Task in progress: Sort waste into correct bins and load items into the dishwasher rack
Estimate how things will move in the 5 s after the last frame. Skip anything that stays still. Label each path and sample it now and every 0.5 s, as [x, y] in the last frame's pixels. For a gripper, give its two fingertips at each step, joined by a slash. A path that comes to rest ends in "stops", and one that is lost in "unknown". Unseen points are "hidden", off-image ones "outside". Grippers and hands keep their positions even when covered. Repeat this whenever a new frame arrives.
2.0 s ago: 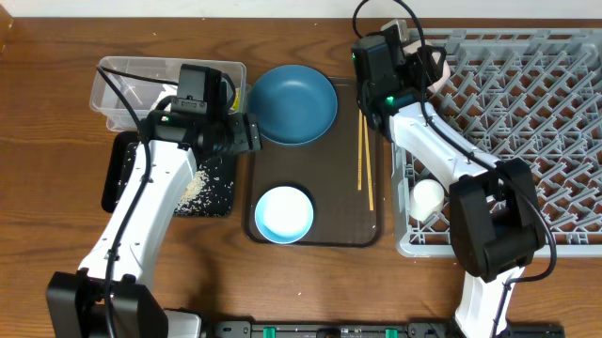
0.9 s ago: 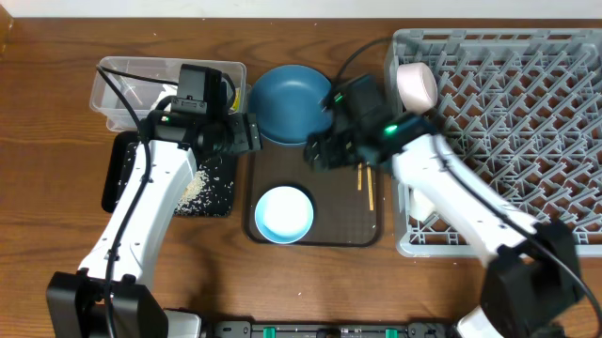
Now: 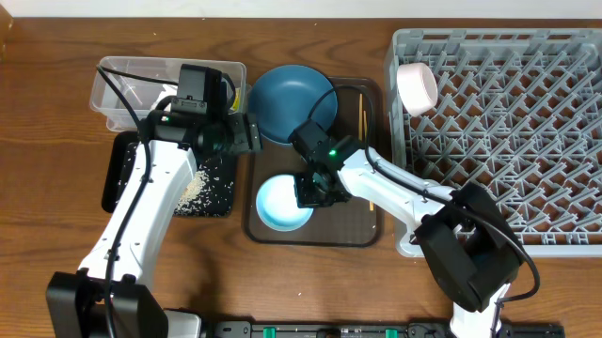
small light blue bowl: [285, 203] [360, 128] [491, 101] [469, 112] [457, 120] [446, 132] [434, 144] hidden [431, 146] stops
large dark blue bowl: [293, 104] [293, 104] [293, 104] [293, 104] [293, 104] [293, 104] [293, 104] [293, 104] [293, 104] [293, 104] [295, 125]
robot's right gripper: [309, 203]/[309, 203] [396, 130]/[396, 130] [496, 123]/[496, 123] [477, 108]/[477, 108] [469, 106]/[469, 106] [451, 121]/[455, 117] [422, 134]/[447, 109] [372, 99]/[409, 86] [321, 115]/[346, 115] [323, 118]/[339, 120] [334, 131]/[334, 131]

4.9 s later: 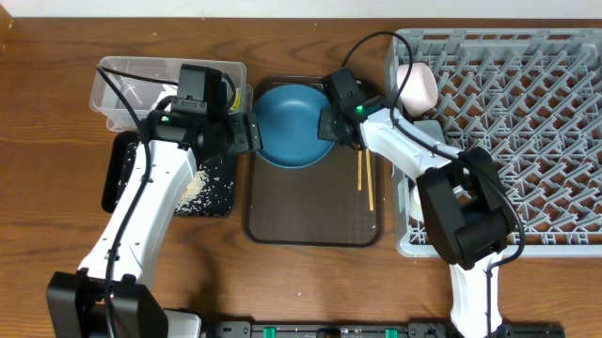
large dark blue bowl: [293, 126] [309, 121] [414, 85] [525, 47] [558, 51] [542, 63] [525, 67] [520, 70] [509, 88] [486, 98] [472, 100]
robot's right gripper: [334, 129]/[334, 129] [353, 122]/[353, 122] [476, 49]/[476, 49] [570, 50]/[570, 50] [588, 40]/[588, 40] [561, 40]/[561, 40] [544, 47]/[545, 46] [504, 61]/[551, 47] [493, 46]/[549, 37] [458, 51]/[513, 50] [364, 72]/[406, 65]

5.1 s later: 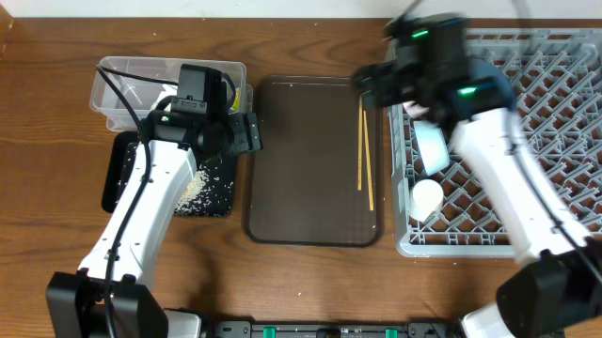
wooden chopstick: [360, 142] [360, 142] [364, 143] [364, 143] [363, 143] [360, 148] [354, 155] [387, 155] [472, 153] [511, 161] [509, 178]
robot's right gripper: [347, 83]/[386, 76] [330, 136]/[355, 136] [337, 159]/[359, 160] [336, 155]/[359, 156] [346, 143]/[369, 144] [346, 153]/[367, 155] [358, 154]/[358, 154] [353, 138]/[353, 138] [489, 133]/[489, 133] [520, 161]/[520, 161] [512, 159]/[519, 174]

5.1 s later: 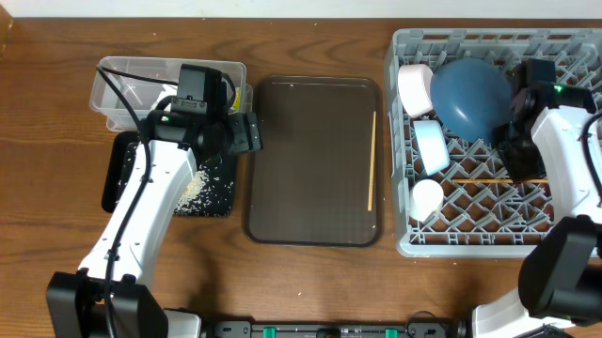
wooden chopstick: [373, 161] [373, 161] [373, 161] [373, 161] [373, 161] [368, 161] [357, 161] [361, 111] [484, 117] [520, 164] [504, 188]
robot's right gripper: [509, 153]/[522, 178] [437, 105]/[449, 112] [341, 144]/[379, 147] [343, 170]/[376, 170] [346, 175]/[375, 175] [356, 179]/[367, 179] [359, 180]/[359, 180] [365, 131]/[365, 131] [493, 122]/[493, 122] [505, 176]/[505, 176] [498, 159]/[502, 180]

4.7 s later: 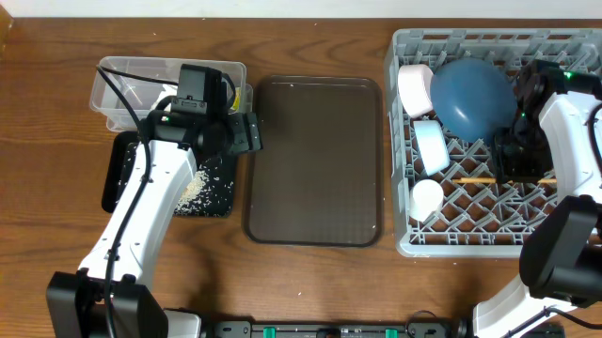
wooden chopstick: [514, 180] [498, 192] stops
robot's left gripper: [220, 143]/[259, 135] [220, 143]/[259, 135] [220, 143]/[259, 135] [220, 143]/[259, 135] [220, 143]/[259, 135] [220, 143]/[259, 135] [220, 143]/[259, 135] [220, 143]/[259, 135] [220, 143]/[259, 135] [212, 128]/[252, 123] [188, 154]/[232, 158]
robot's right gripper: [501, 180]/[501, 180] [497, 155]/[503, 176] [463, 121]/[508, 149] [414, 136]/[469, 137] [428, 112]/[485, 109] [455, 142]/[511, 140] [436, 193]/[486, 188] stops

